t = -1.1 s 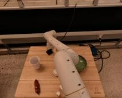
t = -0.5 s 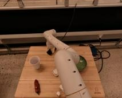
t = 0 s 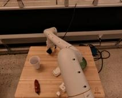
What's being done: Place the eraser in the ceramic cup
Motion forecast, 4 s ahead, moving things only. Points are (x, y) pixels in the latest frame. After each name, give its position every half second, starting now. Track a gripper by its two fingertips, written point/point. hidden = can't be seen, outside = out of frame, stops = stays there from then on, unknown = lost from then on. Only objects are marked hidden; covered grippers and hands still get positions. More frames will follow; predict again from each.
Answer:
black eraser: (50, 51) (48, 50) (47, 50) (45, 49) (42, 51) (39, 52) (36, 54) (35, 57) (35, 59)
robot's right gripper: (51, 52)/(50, 52) (49, 52)/(49, 52) (47, 52)/(47, 52) (46, 50)/(45, 50) (43, 51)/(42, 51) (40, 53)/(40, 53) (36, 57)/(35, 57) (38, 59)/(32, 59) (41, 60)/(28, 60)

